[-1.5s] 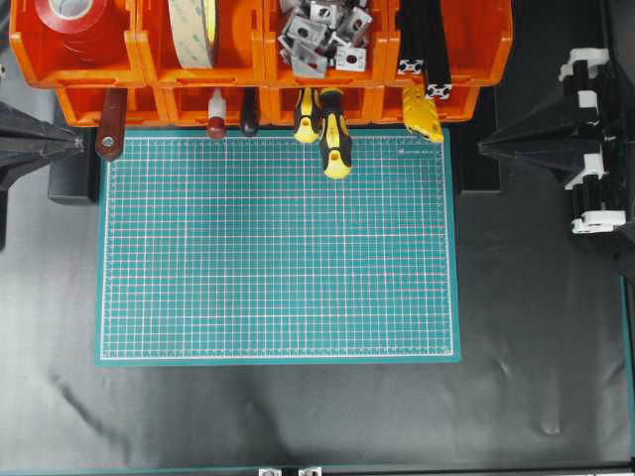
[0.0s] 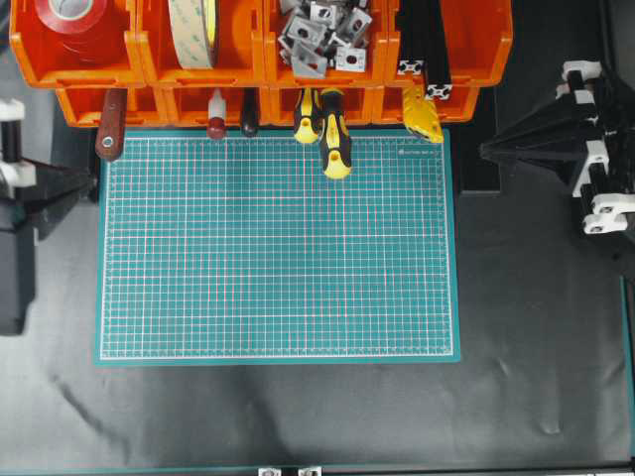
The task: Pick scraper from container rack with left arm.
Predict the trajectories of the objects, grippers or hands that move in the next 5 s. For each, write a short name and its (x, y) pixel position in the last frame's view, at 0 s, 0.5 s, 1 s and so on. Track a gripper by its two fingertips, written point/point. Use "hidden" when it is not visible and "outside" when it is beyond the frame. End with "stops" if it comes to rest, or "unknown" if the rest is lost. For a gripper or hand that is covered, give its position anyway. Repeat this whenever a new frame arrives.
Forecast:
scraper with wooden handle: (117, 81) (117, 81) (117, 81) (118, 80) (119, 78) (120, 83) (117, 135) (136, 195) (269, 288) (289, 232) (291, 227)
robot's left gripper: (94, 176)/(94, 183) (107, 162)/(108, 169) (104, 144)/(111, 192) (112, 108)/(124, 182) (106, 111)/(114, 153) (110, 125)/(115, 156) (81, 157)/(87, 181) (89, 243)/(90, 270) (235, 332)/(225, 345) (266, 256)/(256, 269) (271, 250)/(261, 265)

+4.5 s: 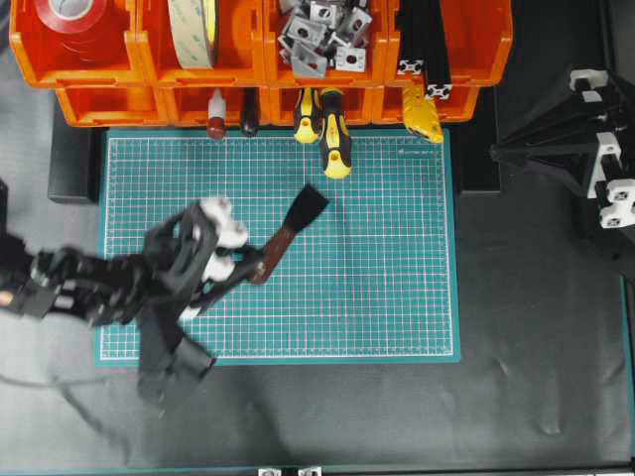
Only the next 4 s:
scraper with wooden handle: (289, 232) (291, 227) (286, 234) (286, 243) (286, 252) (286, 260) stops
robot's left gripper: (266, 257)/(255, 270) (271, 250)/(261, 264) (268, 239)/(248, 286) (247, 240)/(242, 315) (200, 243)/(210, 314) (104, 188)/(96, 268) (56, 149)/(44, 231) (40, 138)/(25, 225) (23, 124)/(10, 211)

